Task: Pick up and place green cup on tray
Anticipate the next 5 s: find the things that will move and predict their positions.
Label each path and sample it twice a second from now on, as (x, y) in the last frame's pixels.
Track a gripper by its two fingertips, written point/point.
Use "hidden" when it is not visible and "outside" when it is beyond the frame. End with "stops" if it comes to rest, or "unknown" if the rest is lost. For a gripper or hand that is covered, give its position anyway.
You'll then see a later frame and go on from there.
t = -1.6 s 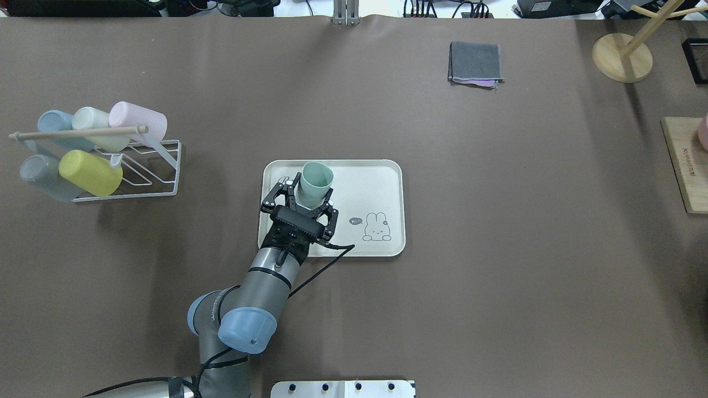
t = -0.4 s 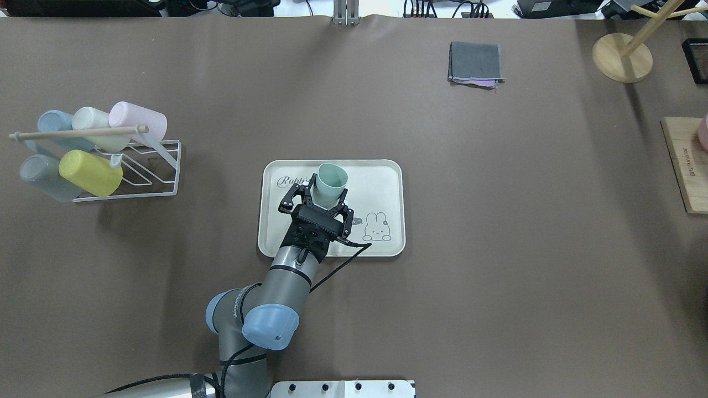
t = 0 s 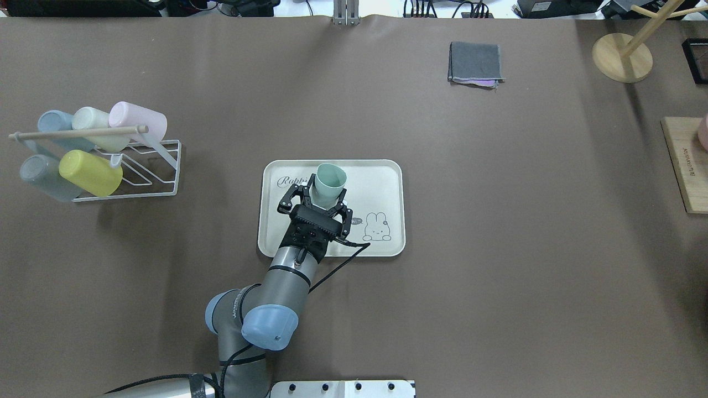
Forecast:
robot's left gripper: (314, 178)/(342, 191) (312, 178)/(342, 192) (311, 178)/(342, 193) (311, 179)/(343, 194) (311, 180)/(343, 195) (307, 180)/(341, 196) (299, 181)/(336, 199) (301, 176)/(340, 195) (293, 167)/(335, 190) (249, 141)/(296, 167) (191, 65)/(242, 95)

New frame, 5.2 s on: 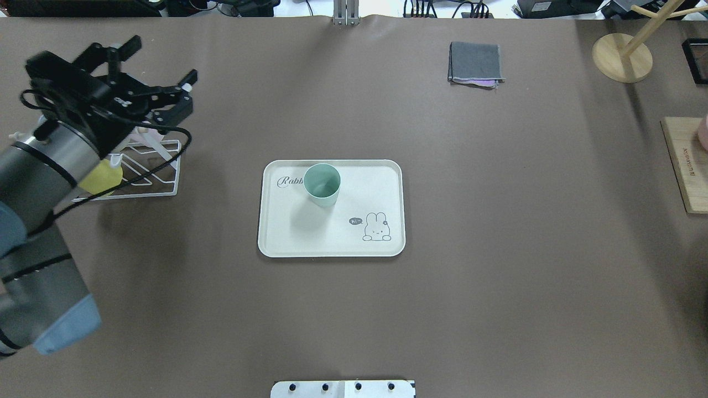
robot's left gripper: (138, 41)/(190, 73) outside/(46, 40) outside outside outside outside outside outside outside outside outside

